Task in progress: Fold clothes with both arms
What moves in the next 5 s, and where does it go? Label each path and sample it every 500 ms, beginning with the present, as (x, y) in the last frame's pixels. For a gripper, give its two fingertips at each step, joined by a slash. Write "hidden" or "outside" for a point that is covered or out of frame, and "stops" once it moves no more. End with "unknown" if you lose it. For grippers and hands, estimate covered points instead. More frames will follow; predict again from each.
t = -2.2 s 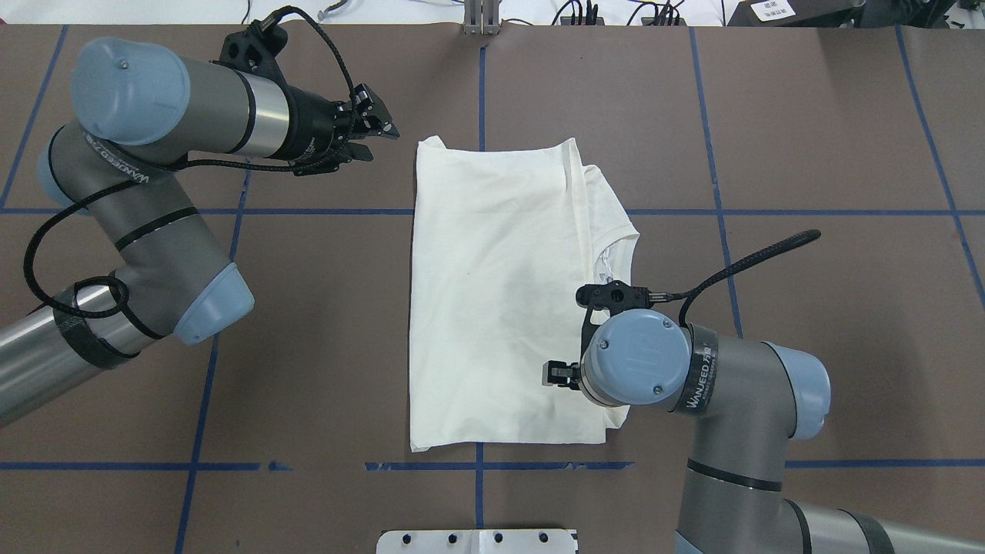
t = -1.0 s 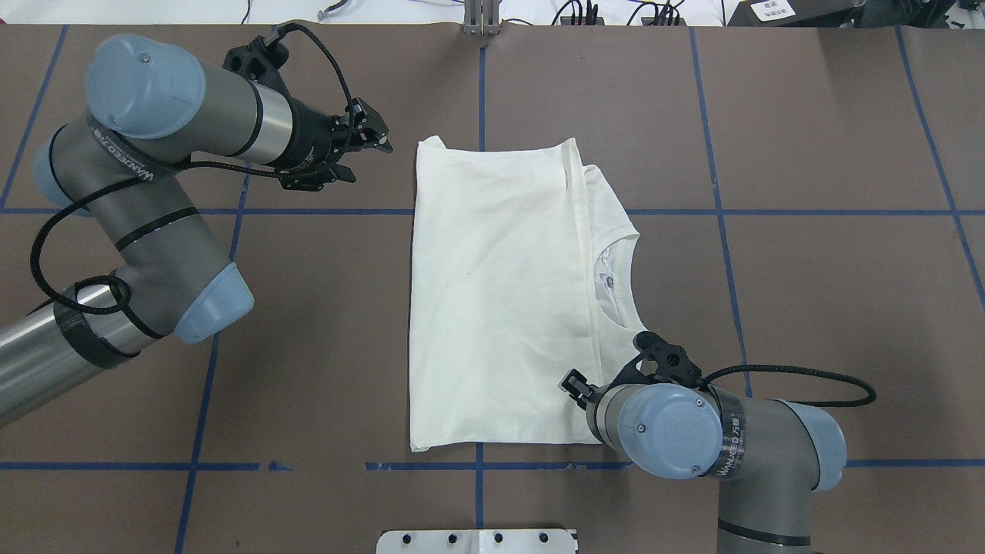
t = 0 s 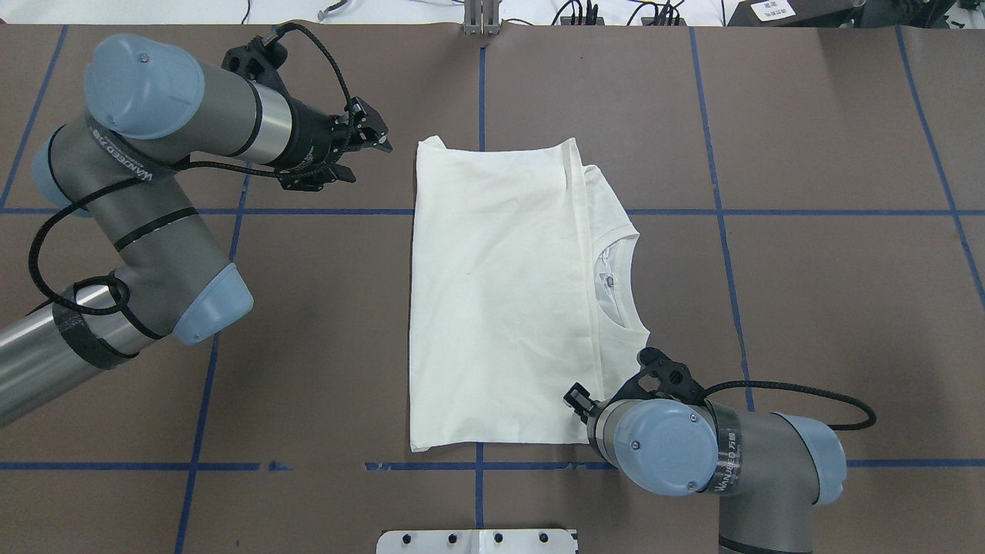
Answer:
white T-shirt: (517, 295) (517, 295) (517, 295) (517, 295) (517, 295) (517, 295) (517, 295) (517, 295) (519, 298) (523, 306) (527, 314)
robot's left gripper: (355, 174)/(388, 146) (354, 174)/(388, 146) (353, 173)/(387, 145) (353, 172)/(386, 144) (354, 173)/(387, 145) (354, 173)/(386, 145) (353, 173)/(385, 145) (353, 173)/(386, 145) (356, 223)/(387, 192) (382, 391)/(413, 363) (400, 466)/(426, 444)
robot's right gripper: (580, 407)/(615, 438) (597, 424)/(601, 427) (598, 425)/(599, 426) (600, 416)/(616, 430) (589, 411)/(630, 447) (588, 416)/(625, 448) (594, 421)/(616, 439) (604, 427)/(605, 427) (606, 430)/(607, 431) (610, 445)/(610, 446) (610, 447)/(611, 447)

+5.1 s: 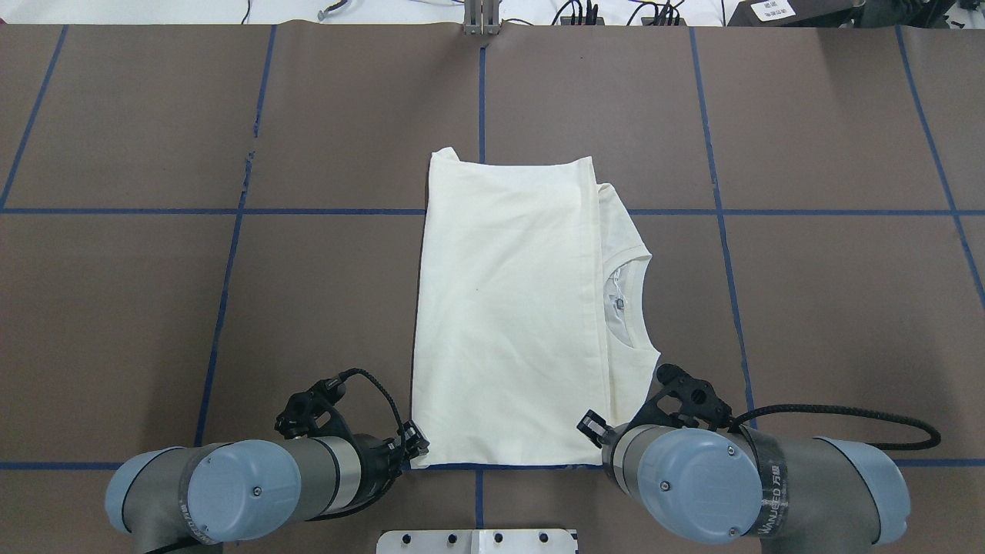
white T-shirt: (528, 315) (528, 315) (527, 317) (523, 339) (518, 361) (517, 340) (521, 303) (522, 288) (517, 275) (514, 265) (514, 262)
robot's left gripper: (400, 467)/(426, 445) (408, 458)/(425, 444) (414, 451)/(418, 447) (416, 451)/(417, 450) (408, 496)/(410, 495) (402, 438)/(403, 437) (414, 326)/(415, 325) (417, 260)/(418, 259) (419, 214)/(421, 213) (400, 197)/(409, 192) (386, 240)/(392, 237)
robot's right gripper: (610, 447)/(611, 447) (611, 446)/(611, 447) (611, 447)/(611, 447) (608, 450)/(608, 450) (599, 474)/(600, 475) (608, 415)/(608, 416) (608, 303)/(608, 304) (593, 244)/(594, 245) (584, 215)/(584, 215) (585, 207)/(585, 207) (586, 203)/(586, 203)

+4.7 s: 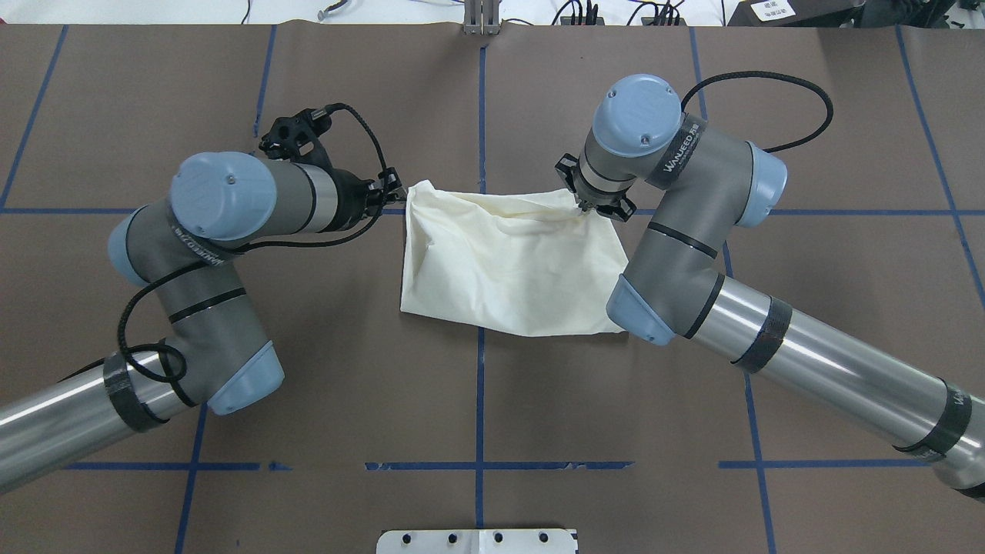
robot's left gripper: (384, 208)/(401, 199) (395, 249)/(395, 249) (425, 280)/(425, 280) (445, 325)/(445, 325) (444, 358)/(444, 358) (450, 326)/(450, 326) (452, 318)/(452, 318) (440, 321)/(440, 321) (425, 321)/(425, 321) (367, 308)/(367, 308) (200, 269)/(200, 269)
robot's right gripper: (585, 205)/(586, 205) (585, 202)/(586, 203) (584, 202)/(585, 202) (584, 202)/(585, 202) (585, 202)/(585, 202) (585, 202)/(585, 203) (584, 202)/(585, 203) (592, 188)/(622, 210) (658, 197)/(710, 229) (735, 217)/(793, 242) (863, 213)/(925, 222)

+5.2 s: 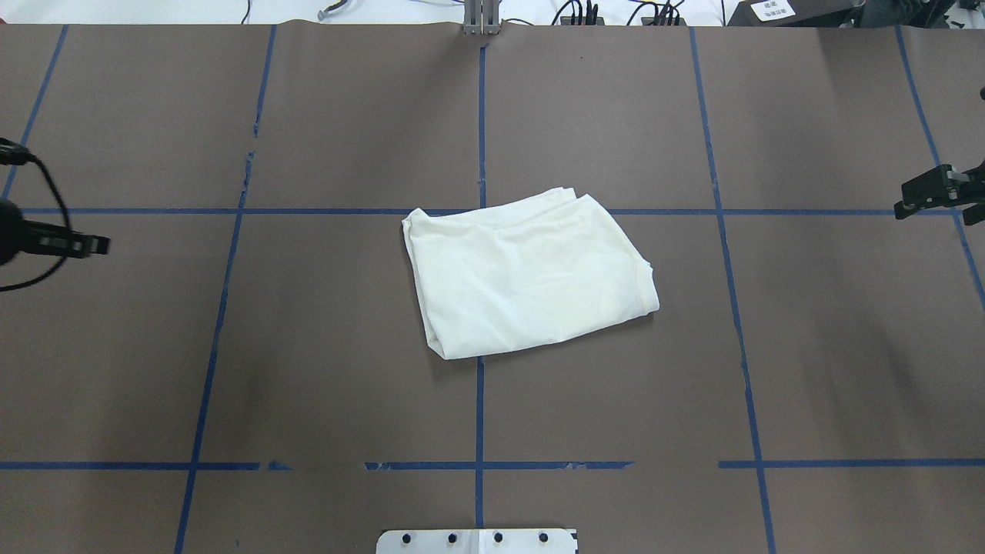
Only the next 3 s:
robot's left gripper: (110, 246)/(110, 246) outside outside outside outside outside outside
robot's right gripper: (898, 214)/(962, 220) (923, 221)/outside (924, 223)/outside (926, 227)/outside (926, 248)/outside (981, 271)/outside outside

